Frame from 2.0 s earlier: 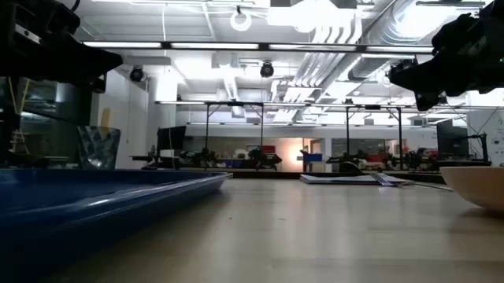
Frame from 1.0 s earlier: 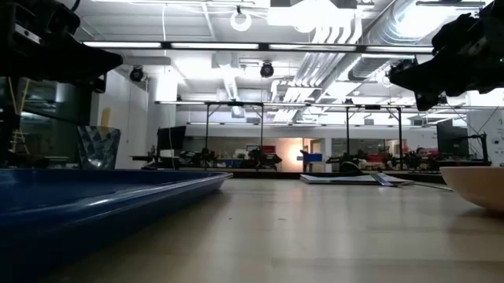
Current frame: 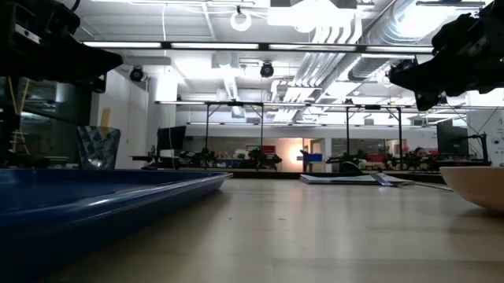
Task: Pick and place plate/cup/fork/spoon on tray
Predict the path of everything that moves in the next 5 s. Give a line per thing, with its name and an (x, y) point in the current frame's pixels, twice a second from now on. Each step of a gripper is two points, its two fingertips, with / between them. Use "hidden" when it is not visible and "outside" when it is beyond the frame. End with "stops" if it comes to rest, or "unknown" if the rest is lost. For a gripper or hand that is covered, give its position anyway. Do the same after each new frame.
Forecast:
tan plate: (490, 189) (490, 189) (490, 189) (490, 189) (490, 189) (490, 189) (490, 189) (490, 189) (489, 177) (486, 119) (430, 36)
robot's right gripper: (390, 82)/(390, 82) (390, 82)/(390, 82) (390, 81)/(390, 82) (390, 47)/(390, 47) (403, 11)/(403, 12) (341, 30)/(341, 32) (472, 57)/(474, 82) outside outside outside (472, 59)/(472, 59)

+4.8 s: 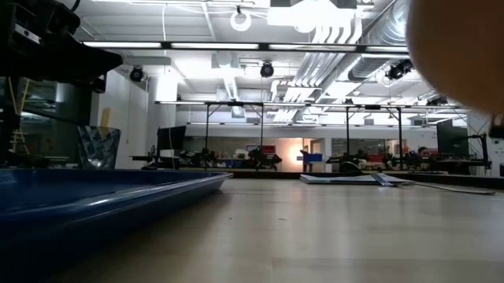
tan plate: (471, 46) (369, 22) (208, 72) (33, 141) (41, 154) (49, 166) (57, 178) stops
robot's right gripper: outside (366, 73)/(366, 73) (215, 107)/(215, 107) (116, 159)/(116, 159) (148, 176)/(148, 176) (147, 178)/(147, 178) (158, 180)/(177, 186) (179, 112)/(217, 123) (353, 96)/(372, 93) (430, 140)/(453, 139) (398, 169)/(416, 171)

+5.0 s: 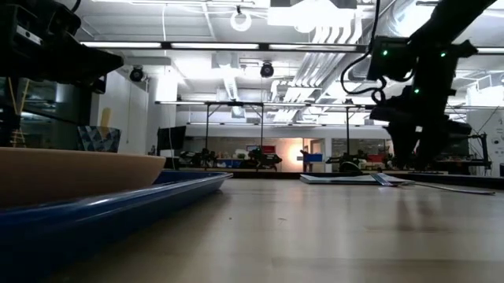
iridescent metal fork: (430, 186) (424, 182) (418, 178) (324, 105) (283, 46) (277, 29) (266, 20) (255, 16) (241, 19) (233, 21) (232, 20)
robot's left gripper: (122, 63)/(122, 62) (122, 63)/(122, 62) (122, 62)/(122, 62) (122, 62)/(122, 62) (125, 62)/(125, 62) (120, 8)/(119, 8) outside (197, 19)/outside (228, 58)/(235, 34) (229, 63)/(238, 41) (230, 40)/(241, 26)
robot's right gripper: (398, 169)/(416, 171) (404, 191)/(415, 191) (407, 187)/(408, 187) (306, 101)/(307, 101) (274, 41)/(275, 41) (270, 23)/(270, 24) (269, 18)/(269, 18) (265, 6)/(265, 6) (244, 19)/(244, 19) (235, 11)/(235, 12) (235, 7)/(235, 8)

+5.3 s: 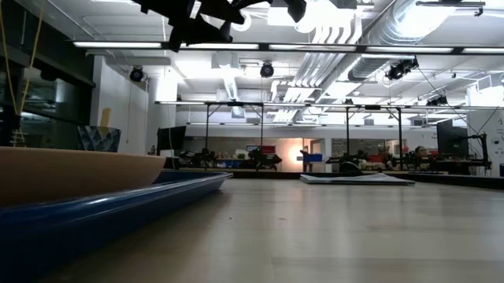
iridescent metal fork: (231, 18) (229, 20) (224, 26) (152, 39) (83, 99) (89, 143) (106, 166) (112, 175) stops
robot's left gripper: (232, 39)/(243, 23) (237, 39)/(237, 38) (229, 48)/(229, 48) (106, 59)/(106, 59) (10, 115)/(10, 115) (39, 149)/(39, 149) (43, 171)/(43, 171) (53, 177)/(49, 174) (73, 172)/(66, 165) (140, 119)/(139, 112) (163, 17)/(163, 16)
robot's right gripper: (234, 5)/(234, 5) (234, 5)/(234, 5) outside/(251, 11) (282, 14)/(301, 27) (280, 23)/(300, 35) (279, 23)/(299, 36) (278, 22)/(298, 35) (278, 21)/(297, 35) (276, 20)/(296, 34) (275, 19)/(294, 33) (286, 81)/(294, 88)

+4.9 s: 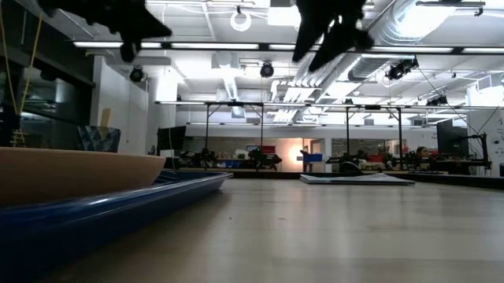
robot's left gripper: (171, 34)/(171, 33) (151, 20)/(151, 19) (152, 23)/(152, 23) (152, 23)/(152, 23) (151, 29)/(151, 29) (144, 50)/(144, 50) stops
robot's right gripper: (295, 64)/(309, 73) (185, 98)/(185, 99) (150, 158)/(150, 158) (156, 168)/(156, 168) (160, 164)/(160, 164) (171, 144)/(171, 144) (179, 160)/(179, 160) (183, 167)/(183, 167) (184, 170)/(184, 170) (177, 171)/(177, 171) (201, 126)/(201, 126)

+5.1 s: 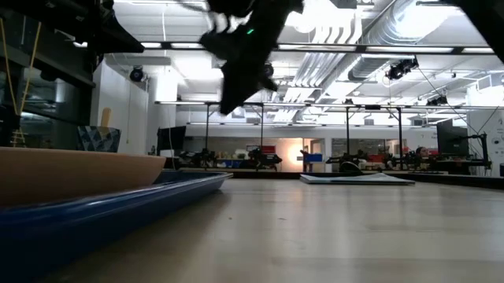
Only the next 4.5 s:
spoon with wooden handle: (101, 142) (101, 142) (101, 142) (101, 142) (101, 142) (101, 142) (101, 142) (103, 142) (104, 125) (106, 104)
robot's left gripper: (144, 52)/(144, 51) (152, 50)/(153, 48) (111, 97)/(129, 96) (87, 98)/(110, 101) (89, 108)/(112, 111) (92, 119)/(116, 121) (97, 119)/(114, 120) (106, 119)/(113, 120) (104, 105)/(110, 105) (103, 84)/(109, 83)
robot's right gripper: (222, 116)/(222, 116) (290, 82)/(290, 82) (295, 82)/(295, 82) stops

